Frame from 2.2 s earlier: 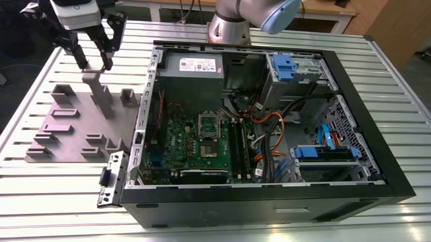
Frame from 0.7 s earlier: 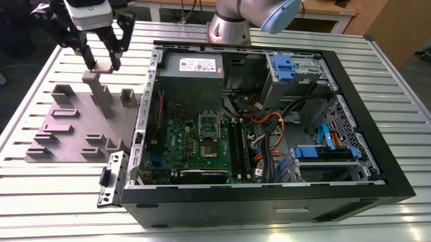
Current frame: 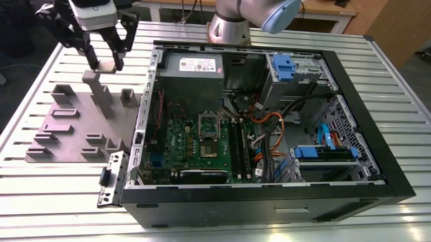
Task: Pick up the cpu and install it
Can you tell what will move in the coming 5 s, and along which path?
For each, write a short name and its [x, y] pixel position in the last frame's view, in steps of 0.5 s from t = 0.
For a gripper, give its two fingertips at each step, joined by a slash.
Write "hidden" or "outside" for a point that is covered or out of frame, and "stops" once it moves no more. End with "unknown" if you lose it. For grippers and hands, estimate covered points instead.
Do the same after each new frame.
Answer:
square silver CPU chip: [106, 67] [108, 67] [110, 67] [111, 67] [111, 67] [112, 67] [113, 67] stops
gripper: [121, 72]/[99, 71] [123, 72]/[101, 71] [124, 72]/[103, 71] [125, 72]/[103, 71] [126, 72]/[104, 71] [127, 72]/[105, 71] stops

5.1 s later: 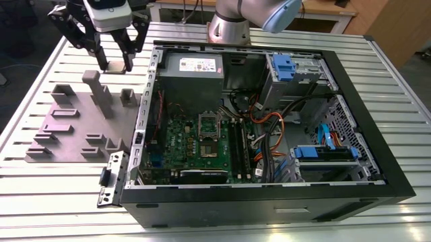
square silver CPU chip: [116, 67] [117, 67] [118, 67] [119, 67] [119, 67] [120, 67] [121, 67] [122, 67] [123, 67] stops
gripper: [130, 72]/[109, 71] [132, 72]/[110, 71] [133, 72]/[111, 71] [134, 72]/[112, 71] [134, 72]/[112, 71] [135, 72]/[113, 71] [135, 72]/[114, 71] [136, 72]/[114, 71] [137, 72]/[116, 71] stops

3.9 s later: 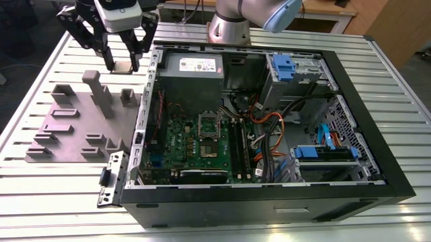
square silver CPU chip: [123, 67] [124, 67] [125, 68] [127, 68] [128, 68] [129, 69] [130, 70] [130, 70] [133, 70] [135, 70] [137, 71]
gripper: [137, 72]/[115, 71] [139, 72]/[117, 72] [140, 72]/[118, 72] [141, 72]/[120, 72] [143, 72]/[121, 72] [145, 72]/[123, 72] [144, 74]/[123, 74] [145, 75]/[123, 74] [147, 75]/[125, 74] [149, 75]/[127, 74] [151, 75]/[130, 74]

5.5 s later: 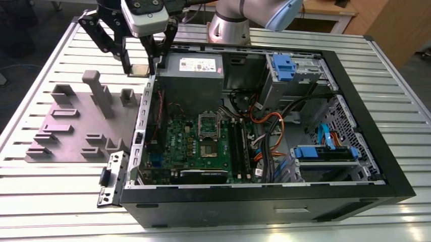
square silver CPU chip: [139, 71] [140, 71] [140, 71] [142, 71] [143, 71] [144, 71] [145, 71] [146, 71] [147, 71] stops
gripper: [153, 75]/[132, 74] [154, 75]/[132, 74] [154, 75]/[133, 74] [155, 75]/[134, 74] [156, 75]/[135, 74] [157, 75]/[136, 74] [158, 75]/[137, 74] [159, 75]/[137, 74] [161, 75]/[139, 74] stops

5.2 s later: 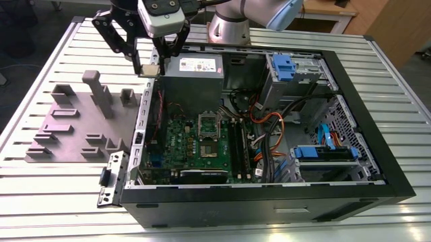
square silver CPU chip: [150, 71] [151, 71] [151, 71] [153, 71] [156, 71] [156, 73] [156, 75] [157, 77] [157, 79] [160, 79] [162, 79]
gripper: [164, 75]/[142, 74] [164, 75]/[142, 74] [164, 75]/[143, 74] [164, 75]/[143, 74] [168, 75]/[147, 75] [171, 77]/[149, 76] [171, 82]/[149, 81] [171, 83]/[149, 82] [171, 83]/[149, 82] [171, 83]/[149, 82] [175, 83]/[153, 82]

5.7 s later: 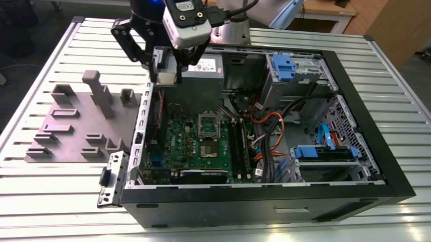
square silver CPU chip: [166, 79] [168, 79] [170, 79] [172, 79] [174, 79] [176, 79] [176, 80] [176, 80] [178, 84] [182, 88] [192, 88]
gripper: [180, 83]/[158, 82] [180, 83]/[158, 82] [182, 83]/[160, 82] [185, 83]/[164, 83] [188, 84]/[167, 83] [189, 84]/[167, 83] [189, 84]/[167, 83] [189, 84]/[167, 84] [189, 90]/[167, 89] [196, 92]/[174, 91] [205, 92]/[183, 91]

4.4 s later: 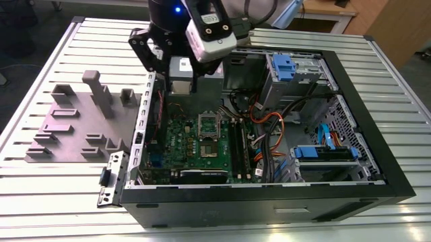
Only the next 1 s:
square silver CPU chip: [181, 88] [190, 88] [199, 89]
gripper: [194, 92]/[172, 91] [204, 92]/[182, 91] [212, 92]/[190, 92]

